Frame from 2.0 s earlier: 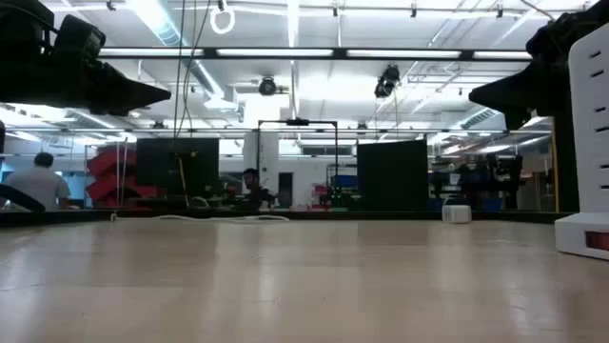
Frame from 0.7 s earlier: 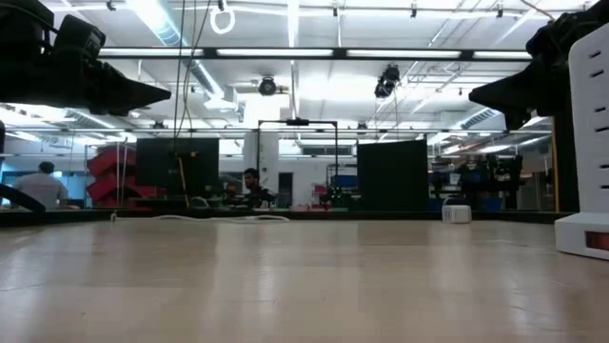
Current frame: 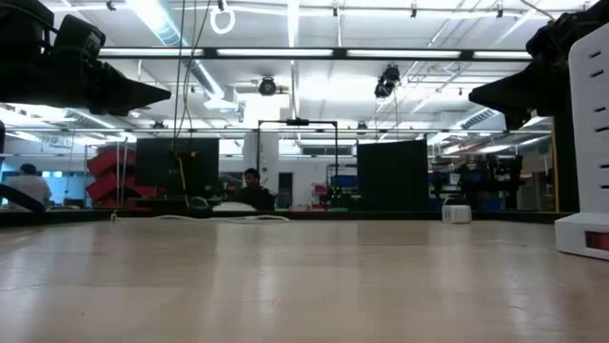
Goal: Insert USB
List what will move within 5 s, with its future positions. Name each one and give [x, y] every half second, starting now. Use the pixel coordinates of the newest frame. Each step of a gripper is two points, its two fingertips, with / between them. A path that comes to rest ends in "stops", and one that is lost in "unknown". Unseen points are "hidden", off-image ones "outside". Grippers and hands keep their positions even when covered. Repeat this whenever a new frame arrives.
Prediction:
robot's left gripper: [167, 95]/[167, 95] [167, 95]/[167, 95] [167, 90]/[167, 90] [167, 70]/[167, 70] [176, 74]/[181, 70] [185, 118]/[191, 124] [123, 168]/[129, 175] [118, 198]/[128, 203] [109, 213]/[116, 217] [108, 195]/[106, 197] [104, 214]/[92, 215]
robot's right gripper: [472, 96]/[471, 98] [472, 96]/[471, 98] [472, 96]/[471, 98] [472, 93]/[470, 94] [471, 76]/[469, 77] [471, 71]/[470, 72] stops

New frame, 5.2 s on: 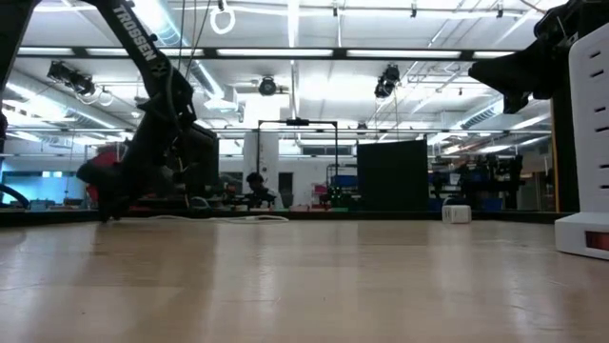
white USB cable: [207, 218] [207, 218] [207, 218] [231, 218] [255, 217] [279, 216] [277, 221] stops
robot's left gripper: [115, 219]/[103, 222] [119, 207]/[109, 209] [121, 212]/[108, 213] [107, 222]/[96, 223] [122, 209]/[122, 209] [252, 175]/[252, 175] [249, 241]/[245, 243] [293, 141]/[285, 140] [300, 39]/[294, 33] [284, 117]/[281, 114] [275, 130]/[271, 127]
robot's right gripper: [472, 69]/[470, 71] [472, 68]/[470, 71] [471, 69]/[470, 71] [472, 68]/[470, 71] [471, 68]/[470, 70] [479, 27]/[477, 29] [479, 25]/[477, 28] [479, 27]/[477, 30] [455, 75]/[455, 78] [424, 134]/[427, 133] [454, 173]/[453, 170]

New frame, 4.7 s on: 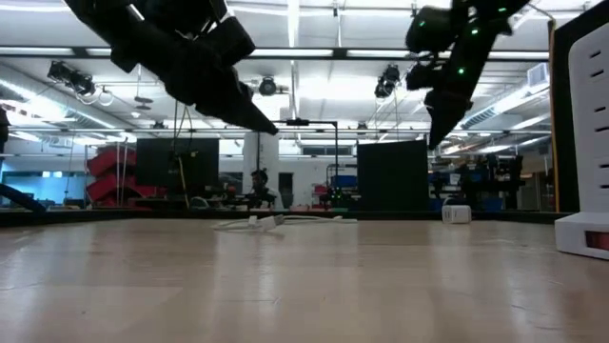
white USB charger cube: [457, 214] [457, 214] [457, 214] [457, 214] [457, 214] [457, 214] [457, 214] [451, 204] [422, 151] [410, 154] [404, 214]
robot's left gripper: [276, 130]/[273, 127] [274, 130]/[269, 126] [272, 132]/[267, 128] [270, 134]/[264, 131] [269, 136]/[263, 133] [264, 143]/[258, 141] [265, 143]/[259, 140] [267, 139]/[262, 136] [253, 157]/[246, 155] [256, 152]/[251, 149] [256, 153]/[251, 149]
robot's right gripper: [430, 148]/[433, 145] [454, 190]/[452, 186] [452, 204]/[447, 201] [452, 204]/[447, 200] [460, 199]/[454, 197] [454, 210]/[445, 205] [460, 218]/[454, 215] [462, 224]/[460, 222] [422, 156]/[423, 157] [417, 164]/[413, 165] [415, 227]/[411, 226]

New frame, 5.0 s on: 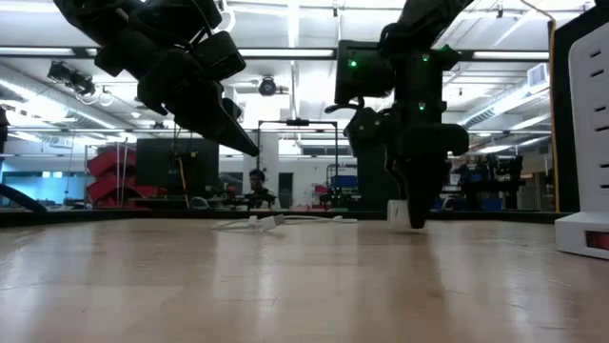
robot's right gripper: [415, 227]/[411, 226] [412, 227]/[403, 225] [329, 180]/[328, 182] [257, 194]/[264, 191] [275, 214]/[279, 211] [269, 216]/[272, 215] [269, 218]/[273, 217] [270, 218]/[274, 218] [268, 232]/[272, 231] [266, 240]/[267, 239] [266, 240]/[270, 240]

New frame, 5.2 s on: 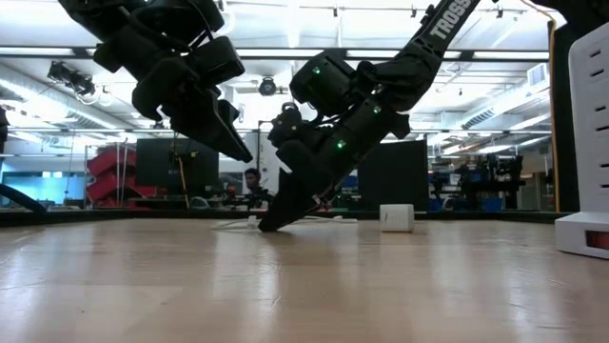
white USB cable: [278, 222] [278, 222] [279, 220] [270, 213] [280, 188] [306, 152] [299, 149] [297, 148] [292, 149] [287, 153] [281, 159]
robot's left gripper: [250, 159]/[243, 157] [249, 160]/[243, 158] [242, 166]/[237, 164] [250, 142]/[244, 137] [225, 1]/outside outside [293, 18]/[292, 7] [297, 17]/[297, 6] [302, 18]/[301, 8] [301, 24]/[301, 24] [288, 49]/[288, 49]
robot's right gripper: [268, 242]/[272, 241] [273, 247]/[276, 247] [273, 237]/[274, 237] [262, 209]/[262, 209] [261, 119]/[261, 119] [314, 30]/[314, 30] [303, 22]/[303, 22] [299, 19]/[299, 19] [285, 23]/[285, 23] [284, 38]/[284, 38] [283, 69]/[285, 77]

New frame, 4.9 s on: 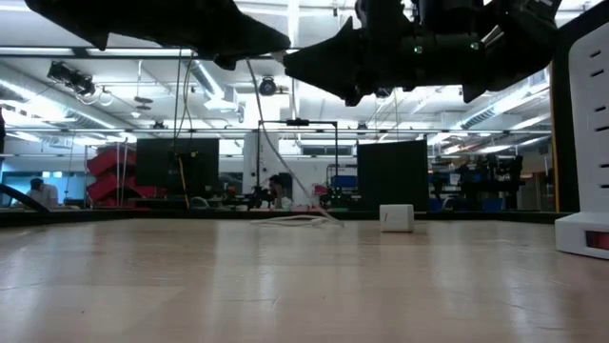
robot's left gripper: [289, 43]/[289, 43] [286, 67]/[286, 67] [283, 73]/[283, 73] [272, 40]/[271, 36] [250, 21]/[247, 14] [268, 33]/[263, 19] [279, 35]/[278, 27] [278, 36]/[278, 35] [276, 33]/[276, 33] [272, 41]/[272, 41] [271, 47]/[271, 47]
robot's right gripper: [283, 63]/[285, 70] [265, 89]/[268, 96] [267, 95]/[268, 96] [264, 81]/[264, 81] [259, 48]/[259, 48] [259, 47]/[259, 47] [259, 50]/[259, 50] [259, 52]/[259, 52] [270, 64]/[272, 68] [344, 139]/[349, 143] [384, 172]/[385, 180]

